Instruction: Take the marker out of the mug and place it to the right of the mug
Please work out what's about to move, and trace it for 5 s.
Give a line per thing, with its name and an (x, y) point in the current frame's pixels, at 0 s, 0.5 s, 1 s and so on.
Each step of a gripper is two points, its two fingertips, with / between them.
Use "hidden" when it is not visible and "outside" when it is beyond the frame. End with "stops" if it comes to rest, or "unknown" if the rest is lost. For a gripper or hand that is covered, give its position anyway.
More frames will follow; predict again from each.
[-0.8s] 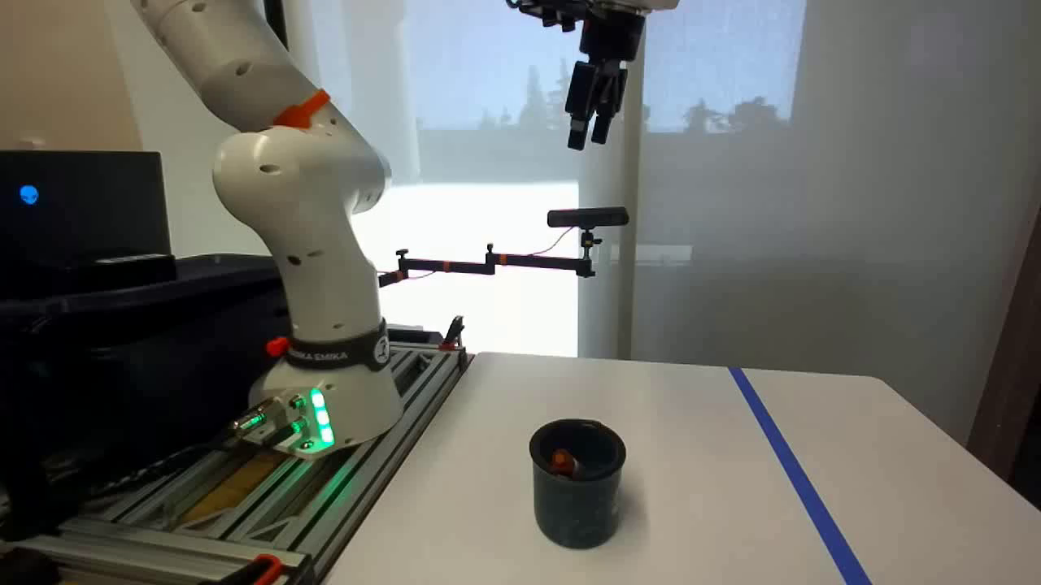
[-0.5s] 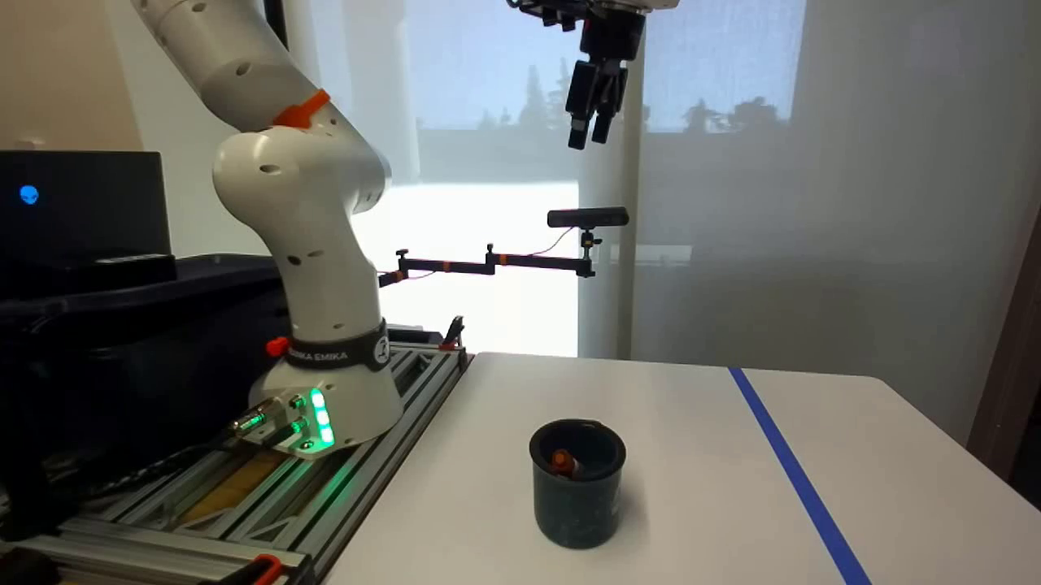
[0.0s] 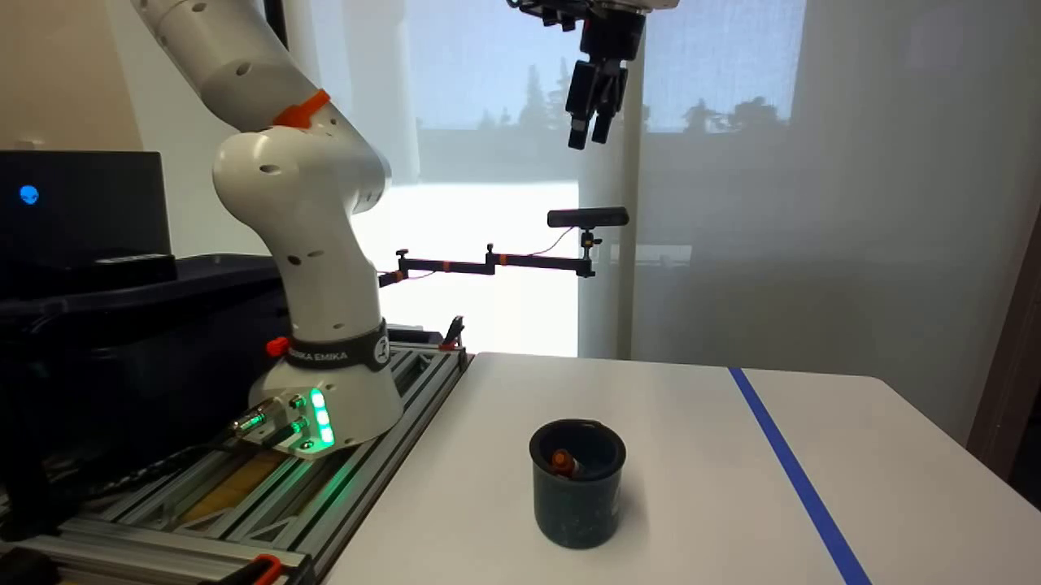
gripper: (577, 148)/(598, 143) (590, 166)/(592, 161) (613, 206)/(587, 201) (632, 264)/(585, 257) (624, 323)/(572, 309) (598, 380)/(549, 355) (609, 393)/(558, 367) (599, 406)/(551, 377) (598, 423)/(559, 396) (592, 447)/(564, 424) (586, 462)/(561, 439)

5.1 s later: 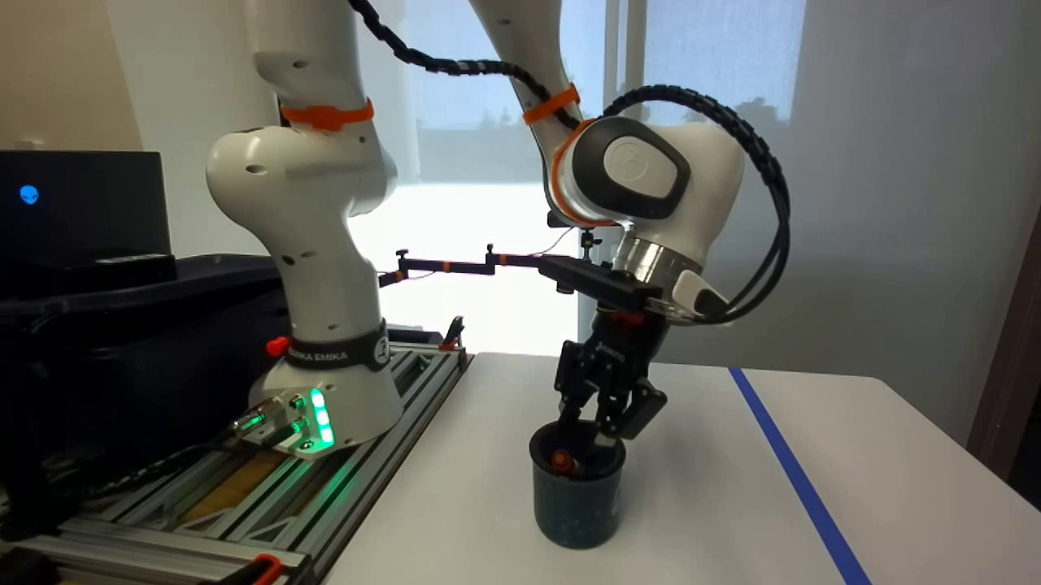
orange-capped marker: (579, 481) (579, 481) (579, 481) (578, 478) (580, 427) (620, 373) (706, 450) (699, 537) hidden (721, 583) hidden
gripper: (586, 463)/(561, 440) (589, 469)/(570, 452) (580, 478)/(565, 464) (580, 477)/(567, 466) (581, 435)/(568, 425) (617, 374)/(604, 363) (714, 452)/(697, 441) (705, 561)/(690, 546) outside/(675, 580) (675, 579)/(637, 534) (720, 465)/(650, 419)

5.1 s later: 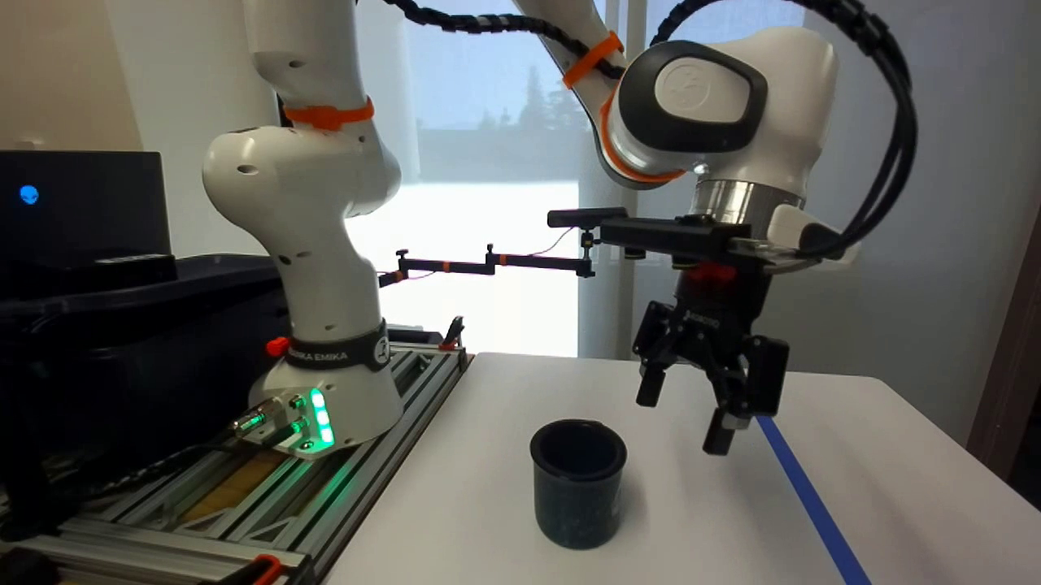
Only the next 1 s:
gripper: (714, 455)/(647, 410) (650, 420)/(618, 375) (672, 417)/(637, 382)

